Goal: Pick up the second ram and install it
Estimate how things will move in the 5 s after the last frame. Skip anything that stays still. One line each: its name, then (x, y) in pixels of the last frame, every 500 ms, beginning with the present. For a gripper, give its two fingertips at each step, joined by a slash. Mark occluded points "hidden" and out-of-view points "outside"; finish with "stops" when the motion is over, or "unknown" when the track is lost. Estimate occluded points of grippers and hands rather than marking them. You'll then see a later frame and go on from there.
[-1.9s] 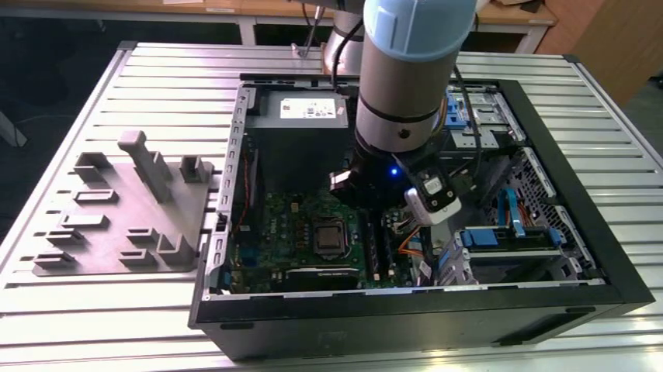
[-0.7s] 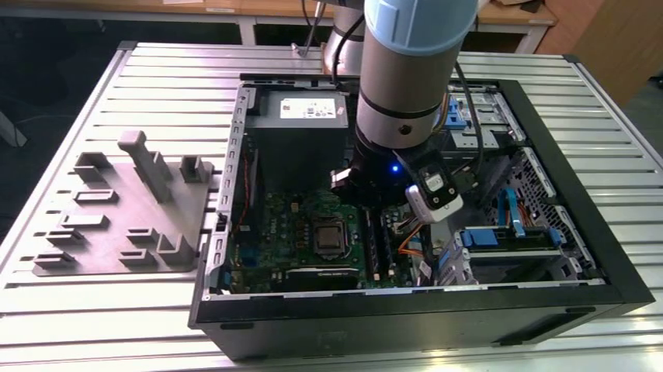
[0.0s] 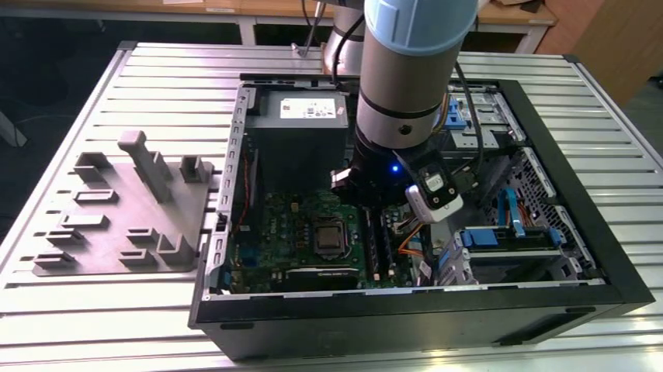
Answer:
gripper: (374, 216)/(374, 216) (374, 216)/(374, 216) (374, 215)/(374, 215) (373, 211)/(373, 211) (373, 206)/(373, 206) (372, 201)/(372, 201) (371, 196)/(371, 196) stops

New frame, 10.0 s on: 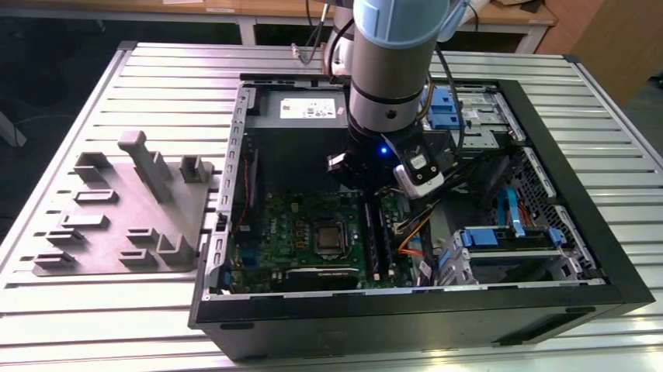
gripper: (367, 199)/(367, 199) (367, 199)/(367, 199) (368, 197)/(368, 197) (369, 192)/(369, 192) (369, 192)/(369, 192) (370, 198)/(370, 198) (372, 207)/(371, 207) (373, 214)/(372, 214) (374, 221)/(374, 221) (375, 230)/(375, 230) (375, 234)/(375, 234)

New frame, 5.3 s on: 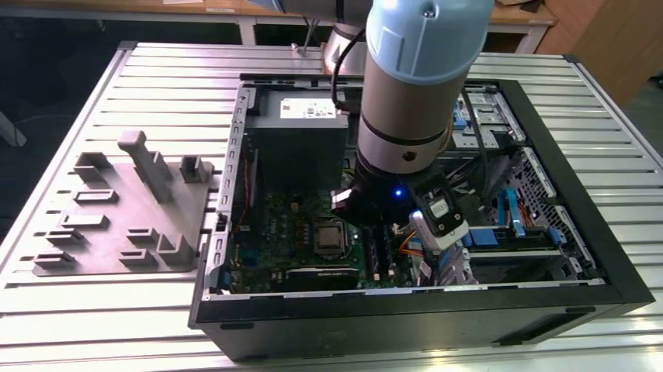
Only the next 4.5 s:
gripper: (375, 234)/(375, 234) (376, 234)/(376, 234) (377, 238)/(377, 238) (377, 242)/(377, 243) (378, 245)/(377, 245) stops

